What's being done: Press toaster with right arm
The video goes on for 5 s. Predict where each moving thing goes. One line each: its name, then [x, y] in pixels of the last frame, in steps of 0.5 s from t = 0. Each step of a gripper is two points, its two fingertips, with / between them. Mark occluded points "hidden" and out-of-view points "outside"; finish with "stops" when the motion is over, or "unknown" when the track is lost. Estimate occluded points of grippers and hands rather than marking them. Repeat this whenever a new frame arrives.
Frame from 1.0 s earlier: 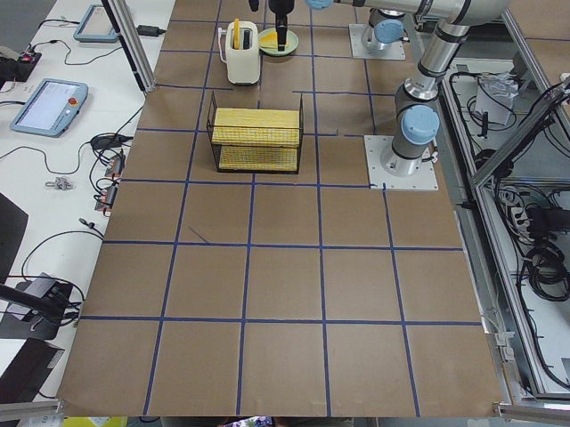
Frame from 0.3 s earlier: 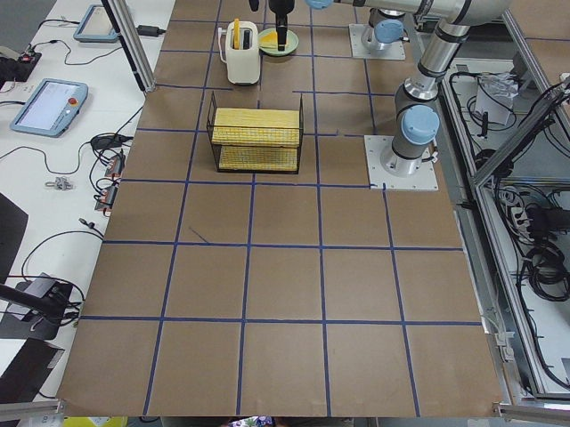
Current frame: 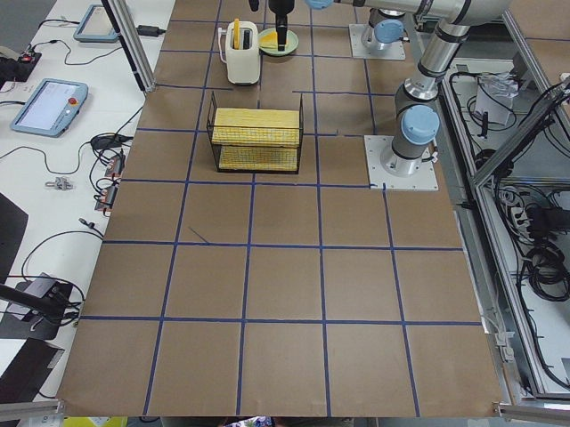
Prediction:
left gripper: outside outside outside outside [242, 11]/[244, 11] [241, 19]/[243, 19] [240, 25]/[242, 25] [240, 29]/[242, 29] [241, 32]/[242, 32] stops

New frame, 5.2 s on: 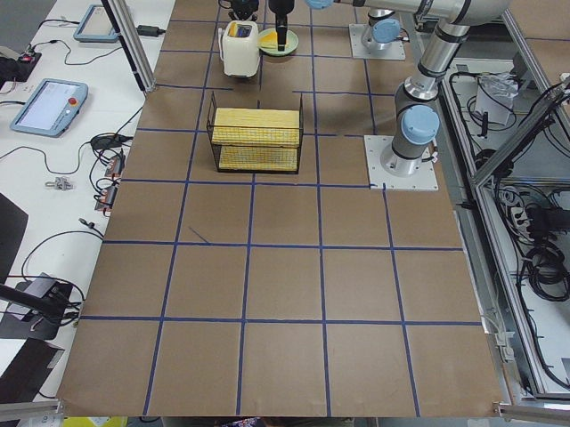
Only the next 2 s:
left gripper: [241, 34]/[243, 34] [236, 21]/[246, 23] outside outside outside

